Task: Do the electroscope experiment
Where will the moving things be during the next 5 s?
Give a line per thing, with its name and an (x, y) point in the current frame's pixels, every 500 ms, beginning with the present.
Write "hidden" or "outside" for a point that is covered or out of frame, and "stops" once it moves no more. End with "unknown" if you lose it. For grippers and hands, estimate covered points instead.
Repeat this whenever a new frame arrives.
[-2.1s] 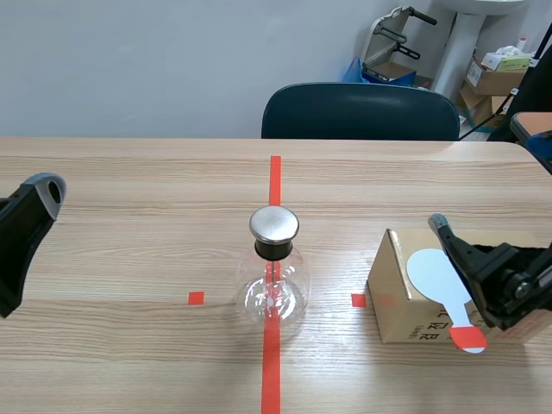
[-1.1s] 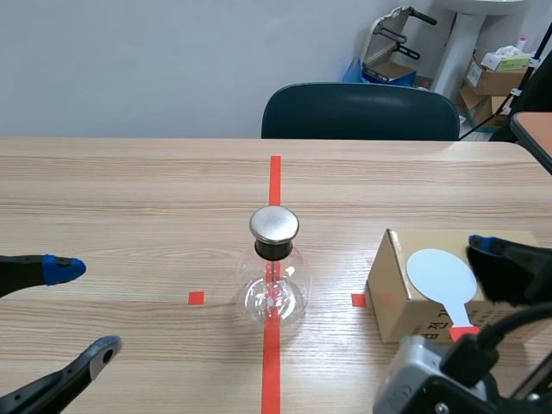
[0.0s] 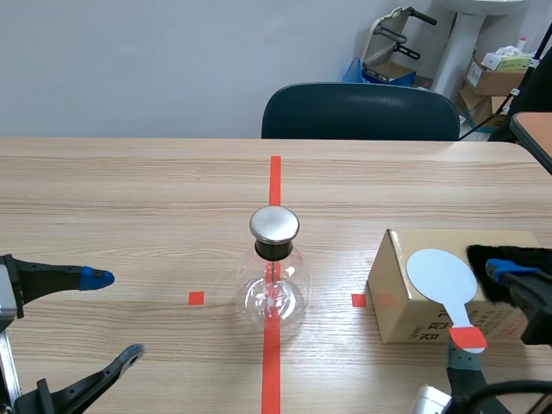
white plastic paddle: (447, 292) (447, 292) (450, 287) (452, 283) stops
robot's left gripper: (122, 315) (111, 287) (107, 290) stops

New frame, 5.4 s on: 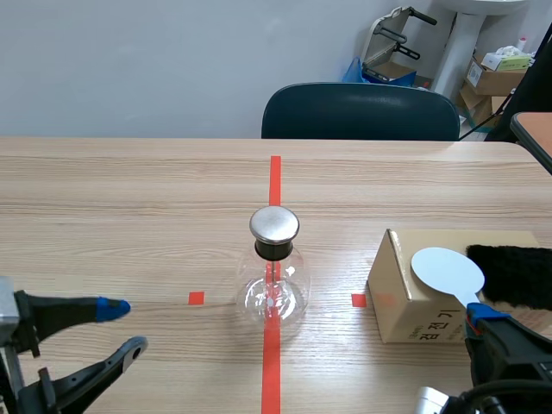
white plastic paddle: (453, 282) (455, 238) (433, 185) (396, 171) (374, 190) (366, 204) stops
robot's left gripper: (130, 326) (166, 349) (220, 344) (198, 325) (203, 318) (212, 313) (214, 297) stops
robot's right gripper: (472, 311) (477, 299) (454, 200) (406, 195) (389, 220) (379, 234) stops

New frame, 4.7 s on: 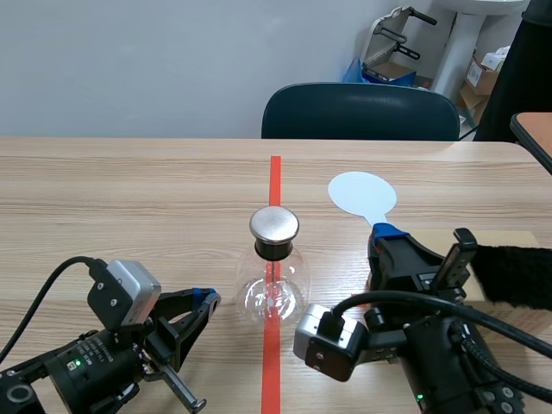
white plastic paddle: (367, 204) (367, 204) (367, 204) (367, 204) (365, 204) (329, 213) (288, 223) (304, 219) (335, 209) (315, 215) (295, 221)
robot's right gripper: (380, 232) (380, 232) (380, 232) (380, 232) (380, 232) (348, 238) (307, 255) (322, 248) (381, 232) (387, 231) (328, 245)

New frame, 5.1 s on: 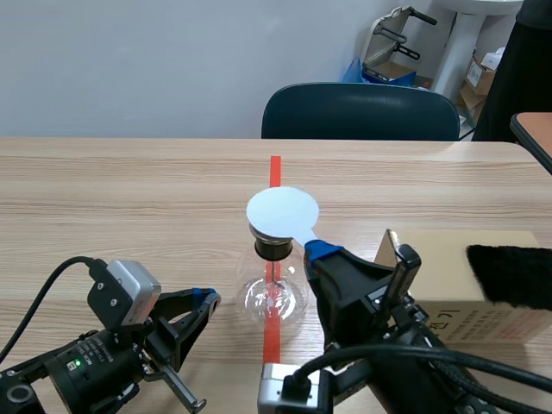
white plastic paddle: (291, 222) (301, 218) (345, 210) (391, 202) (398, 202) (398, 202) (398, 202) (398, 202) (395, 200) (425, 217) (479, 247)
robot's left gripper: (214, 297) (214, 297) (214, 297) (214, 297) (214, 297) (214, 297) (214, 297) (214, 297) (214, 297) (212, 301) (142, 354)
robot's right gripper: (316, 250) (299, 259) (360, 235) (405, 230) (405, 230) (405, 230) (405, 230) (405, 230) (400, 230) (411, 224) (495, 283)

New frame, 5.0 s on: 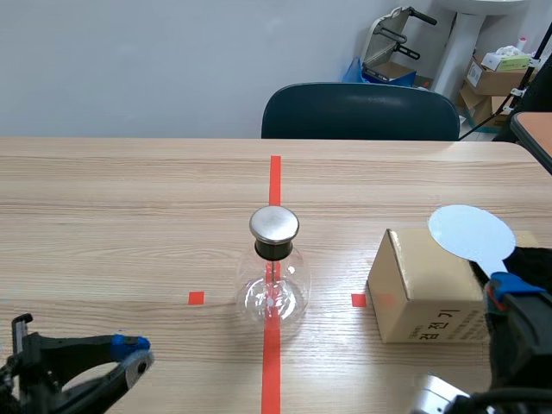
white plastic paddle: (479, 247) (536, 246) (541, 275) (548, 287) (527, 299) (518, 305) (516, 306) (506, 308) stops
robot's left gripper: (142, 354) outside (144, 381) (147, 381) (147, 380) (147, 381) (150, 378) (148, 372) (154, 390) stops
robot's right gripper: (495, 283) outside outside outside outside outside outside outside outside stops

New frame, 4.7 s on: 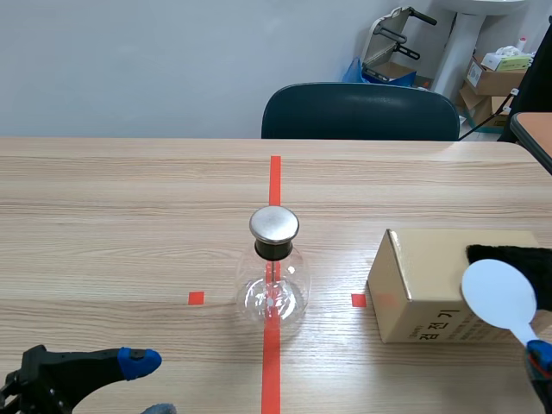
white plastic paddle: (506, 309) (509, 308) (511, 308) (509, 310) (506, 311) (526, 298) (546, 284) (516, 305) (545, 285) (550, 279) (549, 285)
robot's right gripper: (540, 346) (542, 346) (544, 345) (538, 349) (540, 349) (547, 347) outside outside outside outside outside

